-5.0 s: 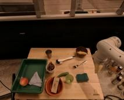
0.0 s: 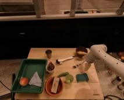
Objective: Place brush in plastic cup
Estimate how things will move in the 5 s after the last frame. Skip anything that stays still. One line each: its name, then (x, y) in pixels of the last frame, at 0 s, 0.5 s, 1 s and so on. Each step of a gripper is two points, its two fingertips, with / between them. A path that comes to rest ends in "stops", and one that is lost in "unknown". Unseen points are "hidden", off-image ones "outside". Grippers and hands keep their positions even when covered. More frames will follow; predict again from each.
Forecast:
robot's right gripper: (86, 71)/(83, 59) (86, 71)/(84, 60) (84, 71)/(82, 60) (82, 70)/(78, 59) (78, 67)/(74, 57) (75, 65)/(70, 55) (72, 64)/(68, 54) (71, 64)/(67, 54) (71, 64)/(67, 55) (70, 63)/(68, 58) (70, 60)/(69, 60)

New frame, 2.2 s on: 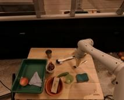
robot's right gripper: (77, 66)/(72, 56) (73, 64)/(69, 54) (72, 64)/(67, 54) (71, 64)/(67, 55) (71, 64)/(67, 56) (70, 62)/(68, 59) (70, 61)/(70, 60) (70, 60)/(70, 59) (71, 58)/(70, 58) (71, 57)/(71, 55) (71, 56)/(70, 54)

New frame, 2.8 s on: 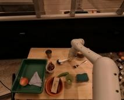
white dish brush with black bristles: (66, 60) (66, 60) (66, 59) (66, 59) (66, 59) (66, 59) (66, 59) (66, 58) (66, 58) (65, 62) (65, 66)
robot's right gripper: (70, 60)/(69, 60) (70, 60)/(70, 60) (70, 59)/(70, 58) (71, 57)/(70, 56) (72, 57)/(70, 54) (71, 56)/(69, 53) (70, 55)/(69, 52) (69, 53)/(68, 52) (71, 57)/(70, 56) (70, 60)/(69, 59) (70, 64)/(69, 63)

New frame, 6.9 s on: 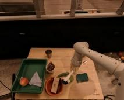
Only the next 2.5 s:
white dish brush with black bristles: (69, 76) (69, 77) (69, 77) (70, 77) (68, 73) (65, 70)
green plastic cup: (69, 79) (69, 79) (69, 79) (69, 79) (67, 78) (64, 78)
robot's right gripper: (73, 73)/(73, 73) (75, 75)/(71, 73) (79, 78)/(68, 71) (79, 77)/(67, 70) (79, 77)/(67, 69) (79, 76)/(68, 69)

